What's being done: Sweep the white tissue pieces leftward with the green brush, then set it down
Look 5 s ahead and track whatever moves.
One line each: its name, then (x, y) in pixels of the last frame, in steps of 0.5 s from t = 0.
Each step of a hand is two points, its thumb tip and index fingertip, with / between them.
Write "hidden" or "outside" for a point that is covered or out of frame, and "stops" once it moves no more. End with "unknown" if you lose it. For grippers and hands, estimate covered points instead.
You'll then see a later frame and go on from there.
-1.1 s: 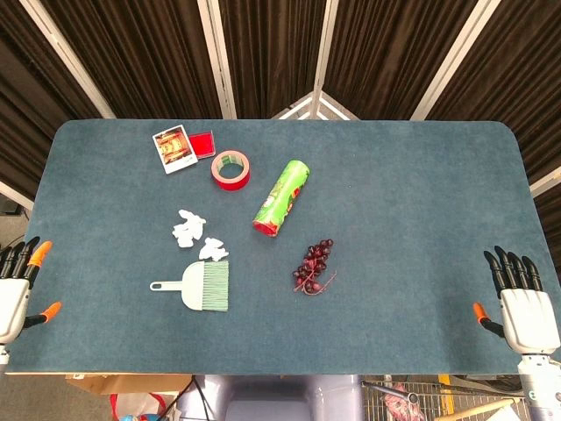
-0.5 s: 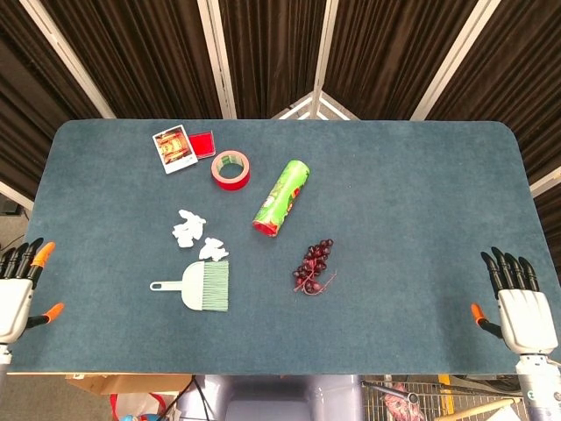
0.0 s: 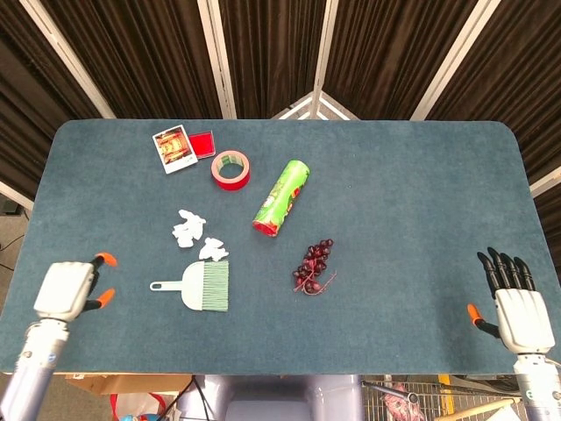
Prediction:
green hand brush: (198, 286) (198, 286) (198, 286) (199, 286) (202, 279) (234, 253) (226, 246) (152, 228) (165, 224) (187, 232) (122, 226)
large crumpled white tissue: (191, 225) (191, 225) (191, 225) (191, 225) (191, 225) (191, 225) (191, 224) (182, 219) hidden (180, 213) (180, 213)
crumpled white tissue: (213, 250) (213, 250) (213, 250) (213, 249) (216, 246) (216, 246) (215, 245) (193, 239) hidden hidden (147, 231)
left robot hand: (113, 290)/(116, 264) (162, 293)/(164, 277) (170, 292)/(172, 277) (173, 292)/(175, 279) (176, 280)/(179, 268) (208, 252)/(210, 239) (205, 245)/(208, 235) (127, 231)/(128, 219) (138, 226)/(140, 214) (163, 233)/(164, 222) (97, 231)/(97, 219)

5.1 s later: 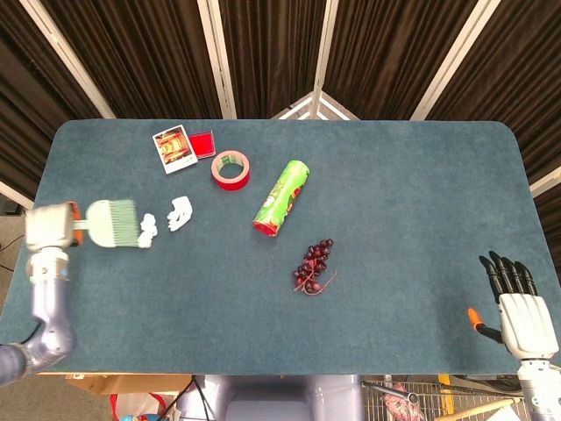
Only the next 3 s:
green hand brush: (104, 224) (100, 206) (176, 202) (148, 216) (71, 215) (141, 253) (185, 284)
large crumpled white tissue: (180, 213) (180, 213) (180, 213) hidden (146, 217) stops
left robot hand: (80, 230)/(79, 218) (72, 216)/(69, 205) (153, 208)/(151, 196) (125, 223)/(123, 211) (40, 226)/(38, 216) (111, 258)/(111, 246) (144, 294)/(146, 254)

